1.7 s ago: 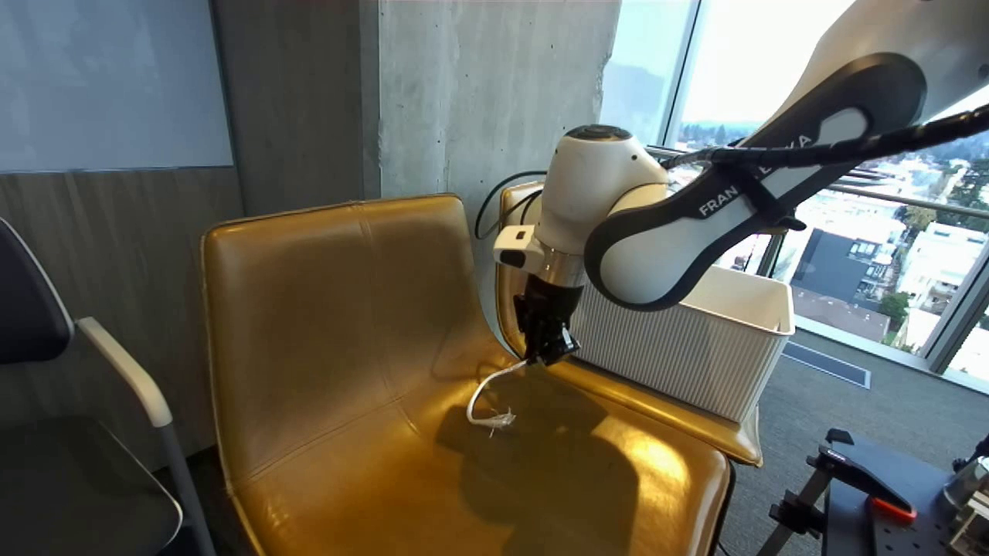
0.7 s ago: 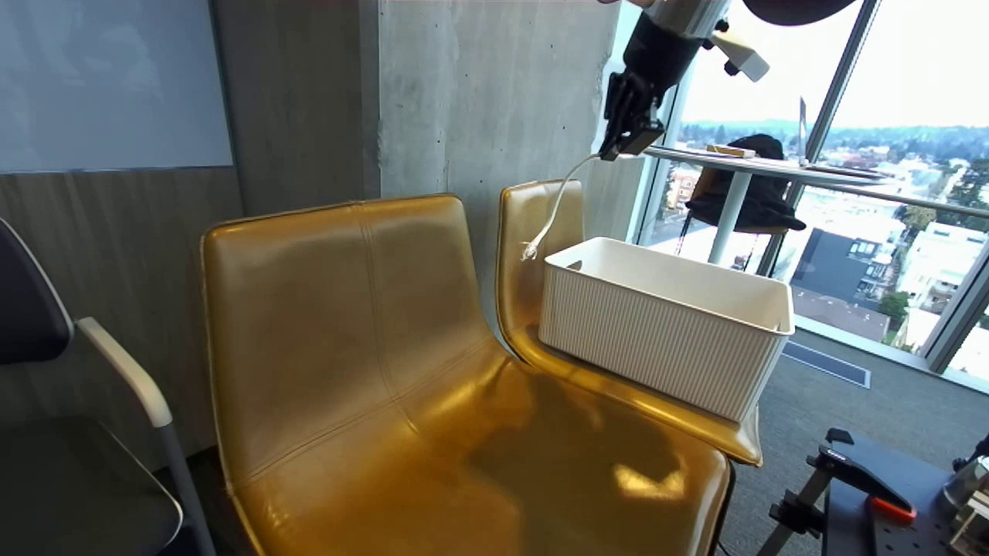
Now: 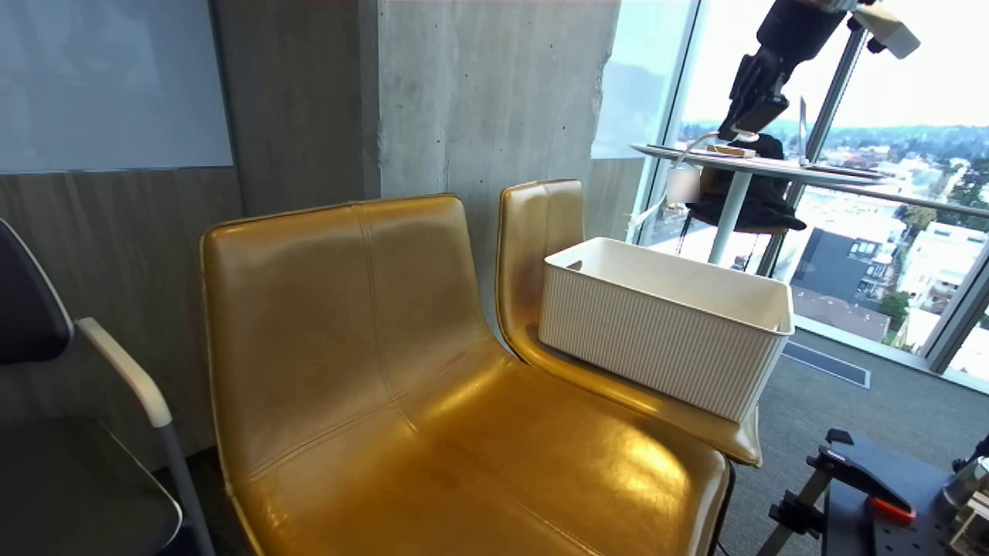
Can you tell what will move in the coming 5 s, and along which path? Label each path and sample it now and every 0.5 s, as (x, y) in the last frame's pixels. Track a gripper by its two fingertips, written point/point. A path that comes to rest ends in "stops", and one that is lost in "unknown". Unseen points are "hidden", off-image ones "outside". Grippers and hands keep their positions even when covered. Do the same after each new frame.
gripper: (722, 139)/(723, 141) (724, 161)/(725, 164) (720, 165)/(722, 179) (718, 176)/(721, 203) (712, 218)/(710, 241) (698, 279)/(695, 301) (698, 321)/(693, 342) (685, 345)/(680, 368) (686, 359)/(682, 377) (681, 361)/(680, 367) (661, 297)/(660, 300)

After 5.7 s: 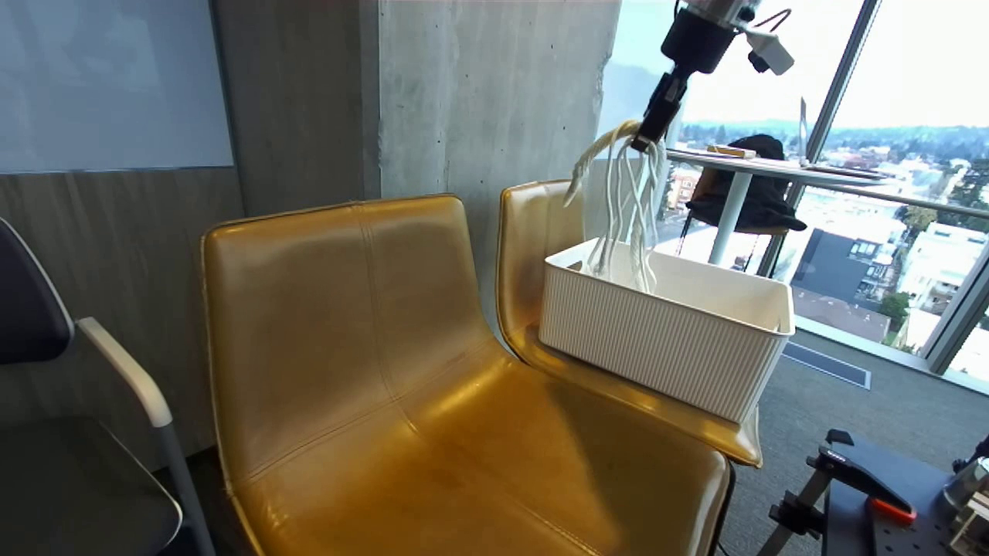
thick twisted white rope: (630, 201) (646, 167) (665, 162) (672, 242) (645, 353) (620, 354) (597, 377) (590, 488) stops
long thin white cord: (621, 229) (604, 186) (586, 162) (596, 288) (586, 399) (567, 388) (551, 403) (532, 500) stops
gripper: (635, 152)/(634, 155) (668, 20)/(667, 22) outside (661, 55)/(664, 60) (638, 228)/(639, 237) (624, 214)/(624, 221) (579, 265)/(577, 273) (572, 239)/(562, 271) (609, 200)/(601, 237) (654, 177)/(654, 205) (663, 206)/(665, 229)

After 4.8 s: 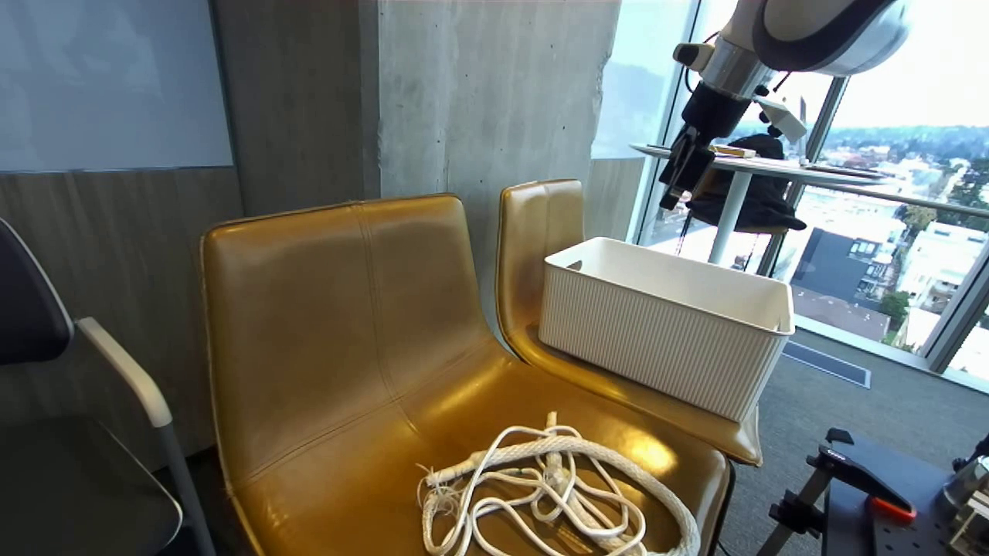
thick braided white rope: hidden hidden hidden hidden hidden hidden hidden hidden hidden (595, 278) (590, 240)
gripper: (663, 185)/(665, 209) (658, 235)/(661, 257) (640, 281)/(642, 303) (638, 305)/(641, 327) (640, 330)/(643, 353) (639, 335)/(642, 353) (640, 344)/(640, 349) (641, 347)/(641, 347) (638, 325)/(638, 325) (635, 258)/(635, 258) (635, 191)/(635, 191)

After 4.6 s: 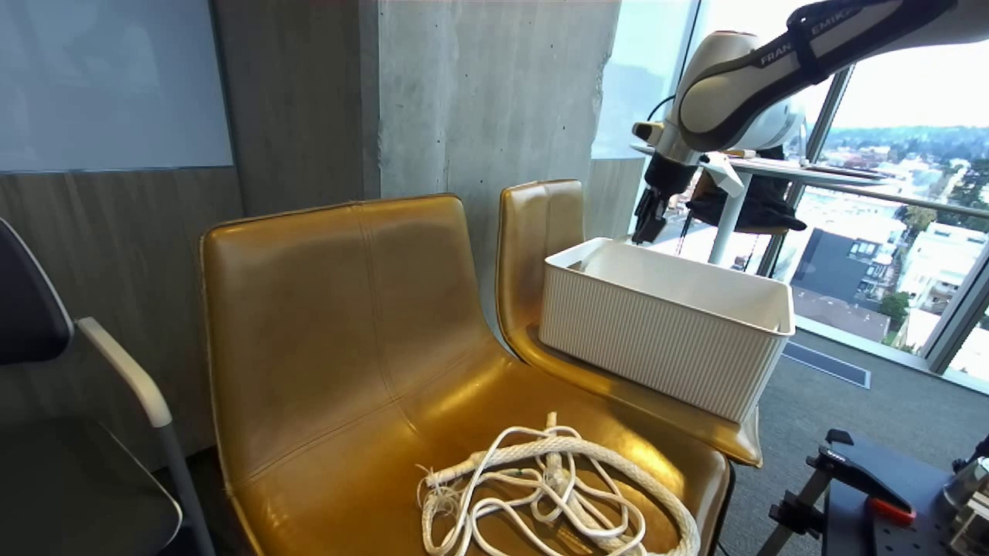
thick braided white rope: (595, 278) (589, 230) (583, 183) (580, 150) (582, 140) (571, 136) (533, 140) (476, 184) (404, 273) (415, 352) (480, 424)
gripper: (635, 246)/(635, 246) (637, 174)/(637, 174) (633, 71)/(633, 71) outside outside outside outside outside outside (630, 120)/(630, 120) (667, 262)/(667, 262)

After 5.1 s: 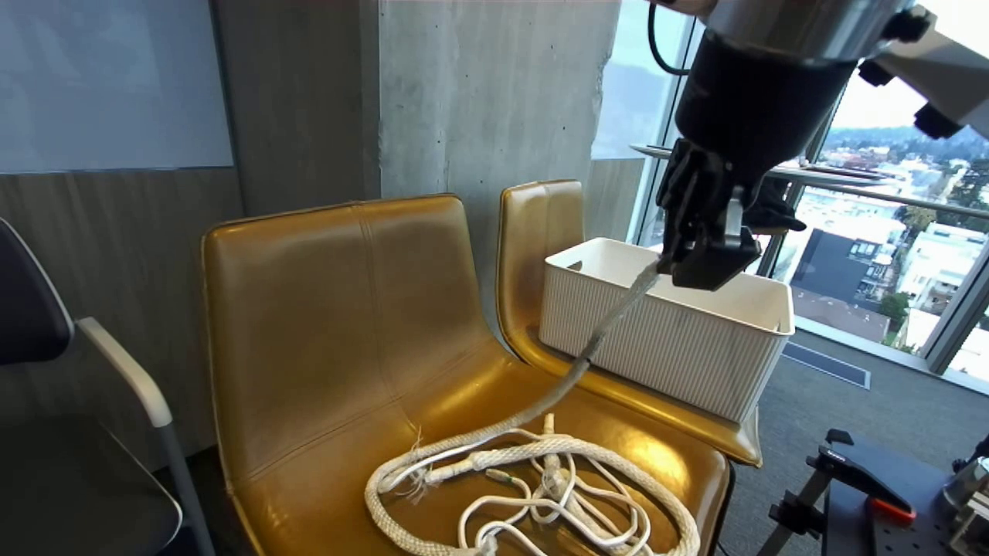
thick braided white rope: (488, 434) (525, 491) (516, 494) stops
gripper: (665, 273)/(665, 273) (638, 278)/(641, 305) (644, 215)/(645, 261) (672, 197)/(675, 227) (679, 203)/(687, 226) (673, 228)/(684, 250) (661, 261)/(670, 283) (699, 303)/(705, 329) (709, 328)/(710, 361) (713, 331)/(708, 365) (719, 319)/(713, 350)

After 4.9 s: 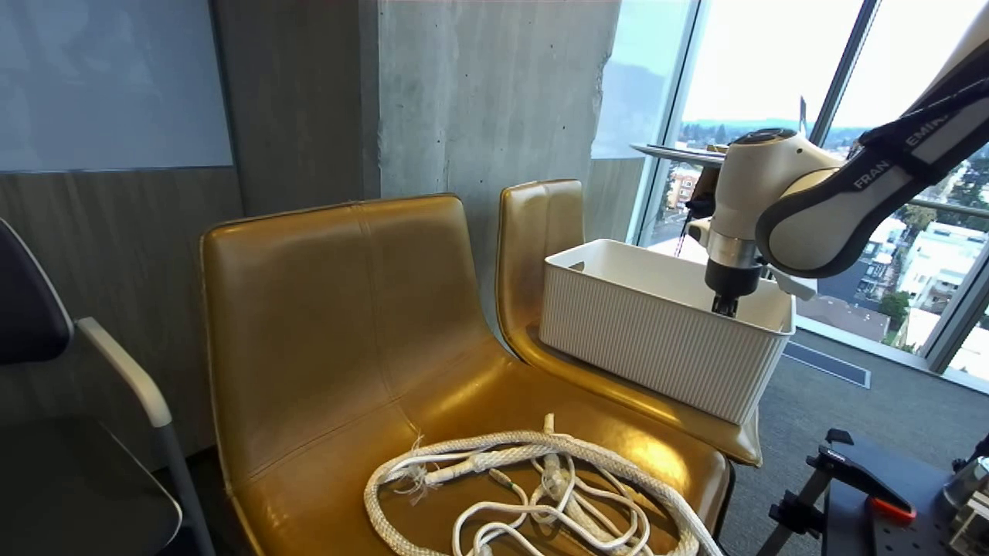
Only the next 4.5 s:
short white cord with frayed end: hidden hidden hidden hidden hidden hidden hidden hidden (616, 239) (598, 227)
gripper: (720, 323)/(714, 354) (691, 307)/(683, 333) (675, 318)/(666, 344) (677, 333)/(669, 358) (675, 347)/(671, 361) (674, 350)/(673, 352) (665, 326)/(664, 328) (654, 275)/(653, 277) (643, 205)/(643, 206) (635, 165)/(635, 167)

